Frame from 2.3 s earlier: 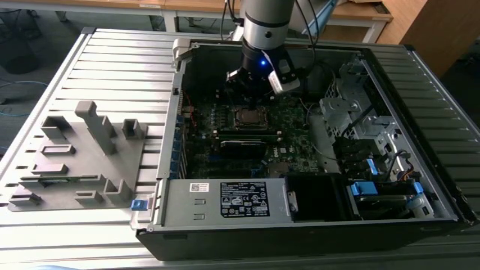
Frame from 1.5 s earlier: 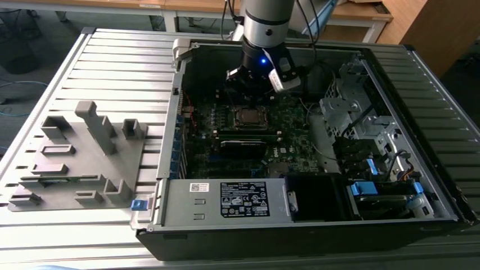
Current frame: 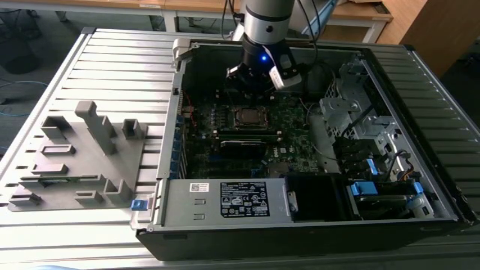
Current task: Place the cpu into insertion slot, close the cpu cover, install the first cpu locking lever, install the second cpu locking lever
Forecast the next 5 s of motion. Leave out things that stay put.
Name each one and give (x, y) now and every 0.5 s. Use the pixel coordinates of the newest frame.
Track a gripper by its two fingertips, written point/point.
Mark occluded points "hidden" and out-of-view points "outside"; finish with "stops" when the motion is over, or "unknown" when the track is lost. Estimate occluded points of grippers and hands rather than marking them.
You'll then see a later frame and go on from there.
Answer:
gripper: (253, 102)/(253, 102) (253, 101)/(253, 101) (253, 101)/(253, 101) (253, 101)/(253, 101) (252, 101)/(251, 101) (247, 101)/(247, 101) (241, 101)/(241, 101) (238, 101)/(238, 101) stops

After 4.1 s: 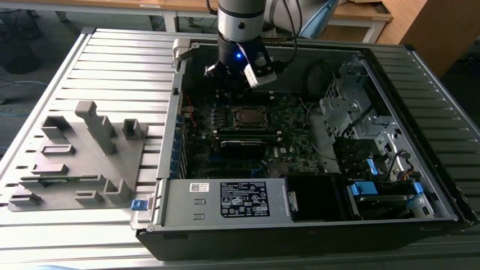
gripper: (236, 101)/(235, 101) (236, 101)/(235, 101) (236, 98)/(235, 98) (236, 97)/(236, 96) (234, 97)/(234, 97) (229, 97)/(229, 97) (225, 97)/(224, 97) (224, 96)/(224, 96) (224, 94)/(223, 94) stops

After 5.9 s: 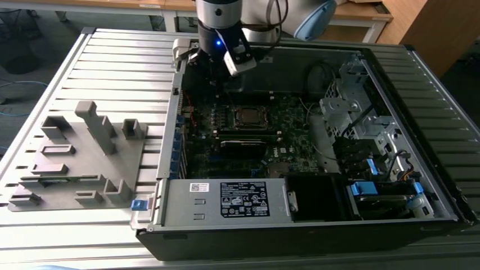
metal CPU locking lever: (229, 98) (229, 98) (229, 98) (229, 98) (229, 98) (232, 98) (235, 98) (239, 99) stops
gripper: (222, 90)/(222, 90) (222, 89)/(222, 89) (222, 88)/(222, 88) (222, 87)/(222, 87) (223, 87)/(223, 87) (228, 87)/(227, 87) (233, 87)/(233, 87) (238, 87)/(237, 87) (238, 87)/(238, 87) (240, 88)/(239, 88) (244, 88)/(243, 88)

